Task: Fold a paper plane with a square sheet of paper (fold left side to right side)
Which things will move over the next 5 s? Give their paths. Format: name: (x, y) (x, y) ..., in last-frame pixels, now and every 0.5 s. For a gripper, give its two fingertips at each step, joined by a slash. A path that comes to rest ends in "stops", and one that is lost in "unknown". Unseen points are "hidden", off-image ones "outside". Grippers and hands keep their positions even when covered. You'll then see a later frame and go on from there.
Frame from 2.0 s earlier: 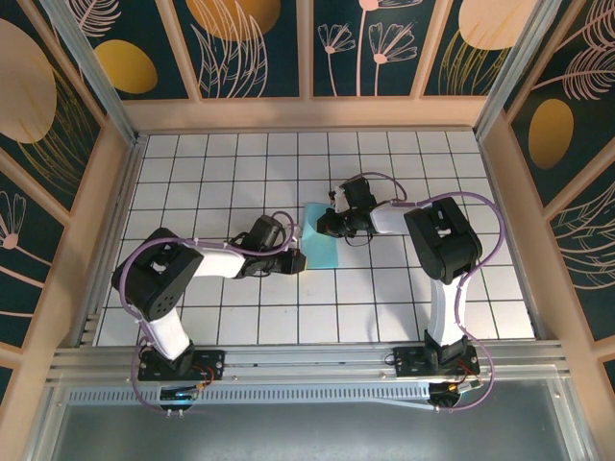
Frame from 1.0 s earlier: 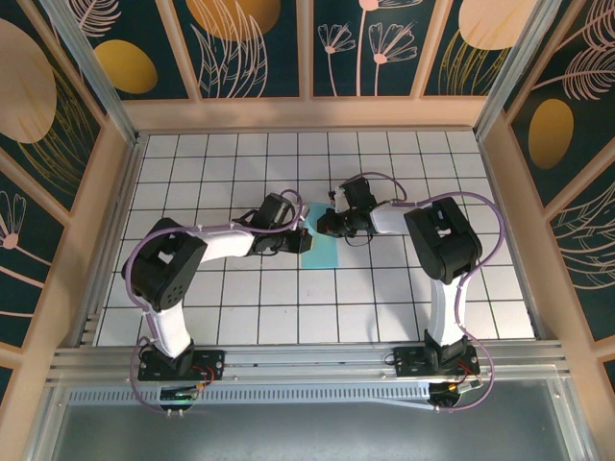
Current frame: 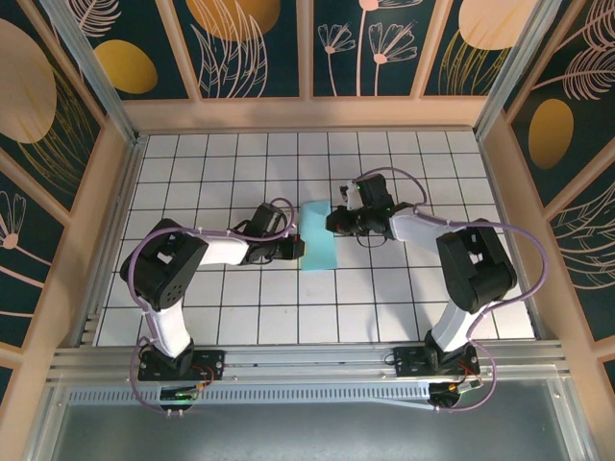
robot's left gripper: (303, 250)/(303, 250) (303, 253)/(303, 253) (308, 246)/(308, 246) (307, 239)/(307, 239) (305, 239)/(305, 239) (304, 238)/(304, 238) (297, 223)/(297, 223) (292, 210)/(292, 210) (295, 212)/(295, 212) (307, 216)/(307, 216) (302, 213)/(302, 213)
robot's right gripper: (326, 227)/(326, 227) (321, 252)/(321, 252) (322, 259)/(322, 259) stops

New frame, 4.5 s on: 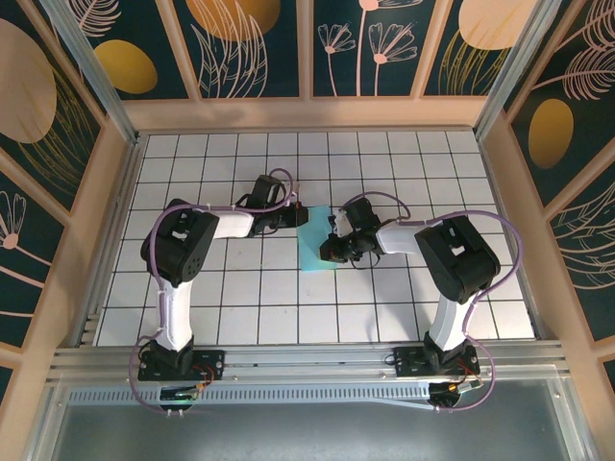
robot's left gripper: (307, 216)/(307, 216) (302, 213)/(302, 213) (294, 199)/(294, 199) (287, 216)/(287, 216) (302, 236)/(302, 236) stops
robot's right gripper: (321, 258)/(321, 258) (321, 258)/(321, 258) (321, 258)/(321, 258) (319, 258)/(319, 258) (319, 258)/(319, 258) (318, 258)/(318, 258) (317, 236)/(324, 237) (330, 257)/(340, 261) (327, 260)/(336, 264) (324, 258)/(330, 261) (324, 241)/(330, 245)

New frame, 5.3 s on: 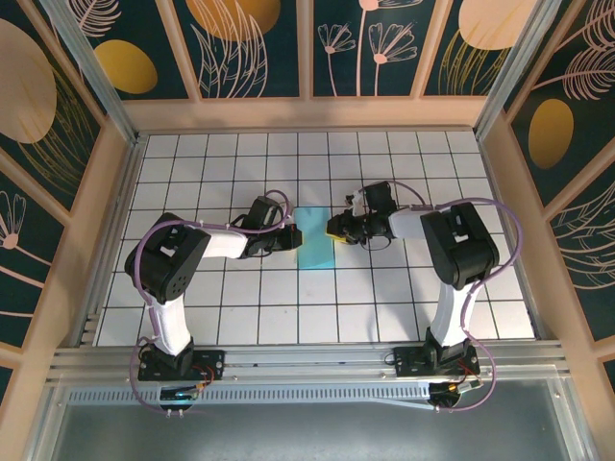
robot's left gripper: (301, 239)/(301, 239) (296, 236)/(303, 235) (289, 231)/(302, 235) (319, 247)/(335, 256) (319, 249)/(335, 260) (327, 254)/(330, 256) (332, 255)/(332, 255) (338, 251)/(338, 251) (334, 254)/(334, 254) (332, 255)/(332, 255) (327, 253)/(327, 253)
robot's right gripper: (325, 232)/(330, 236) (328, 238)/(329, 238) (328, 234)/(329, 234) (328, 235)/(329, 235) (328, 235)/(328, 235) (328, 235)/(328, 235) (336, 222)/(341, 226) (358, 231)/(361, 232) (344, 258)/(344, 258) (338, 262)/(338, 262) (338, 264)/(338, 264)

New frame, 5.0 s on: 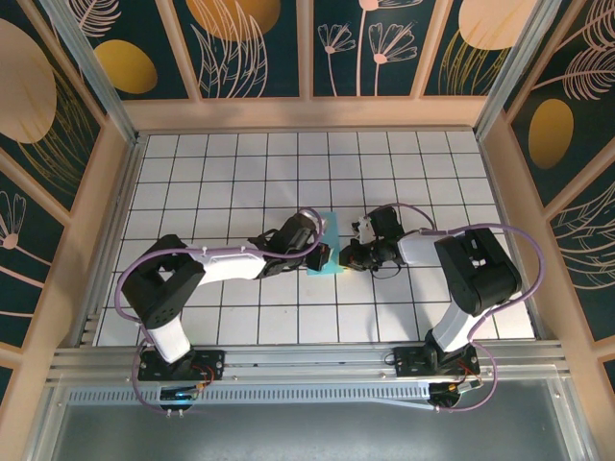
robot's left gripper: (327, 253)/(327, 253) (317, 248)/(317, 248) (313, 248)/(313, 248) stops
robot's right gripper: (338, 264)/(338, 264) (338, 264)/(338, 264) (338, 264)/(338, 264) (338, 264)/(338, 264) (338, 264)/(338, 264) (338, 264)/(338, 264) (338, 264)/(338, 264) (337, 264)/(337, 264) (337, 264)/(337, 264) (337, 263)/(337, 264) (331, 251)/(331, 251)

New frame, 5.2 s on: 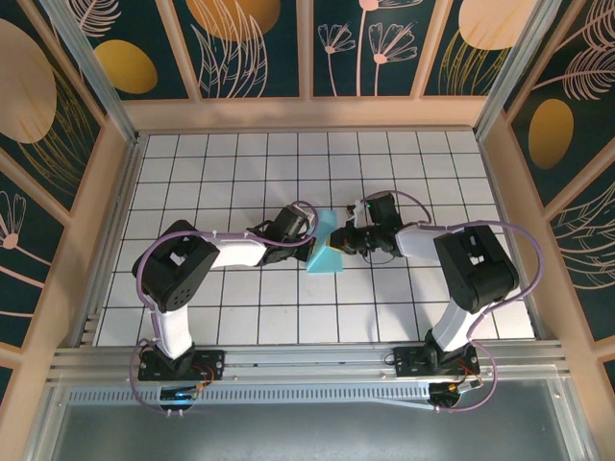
robot's left gripper: (309, 245)/(309, 245) (309, 245)/(309, 245) (310, 245)/(310, 245) (308, 244)/(311, 245) (305, 225)/(310, 227) (318, 252)/(318, 252) (317, 261)/(317, 261) (315, 261)/(315, 261) stops
robot's right gripper: (327, 245)/(327, 245) (320, 246)/(320, 246) (323, 249)/(323, 249) (324, 250)/(324, 250) (324, 250)/(325, 250) (324, 250)/(324, 250) (324, 250)/(324, 250) (324, 250)/(324, 251) (324, 250)/(324, 251) (324, 250)/(324, 250) (315, 254)/(315, 254)

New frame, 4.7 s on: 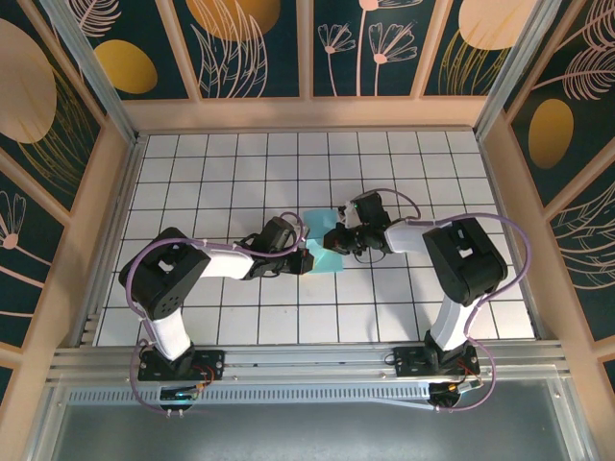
robot's left gripper: (312, 263)/(312, 263) (312, 263)/(312, 263) (311, 263)/(311, 263) (312, 262)/(312, 262) (312, 262)/(312, 262) (312, 262)/(312, 262) (312, 262)/(312, 262) (318, 251)/(318, 251) (323, 253)/(323, 253) (322, 255)/(322, 255) (320, 259)/(320, 259)
robot's right gripper: (322, 247)/(322, 247) (315, 255)/(315, 255) (317, 256)/(317, 256) (326, 246)/(326, 246) (339, 234)/(339, 234) (331, 240)/(331, 240) (325, 244)/(325, 244) stops

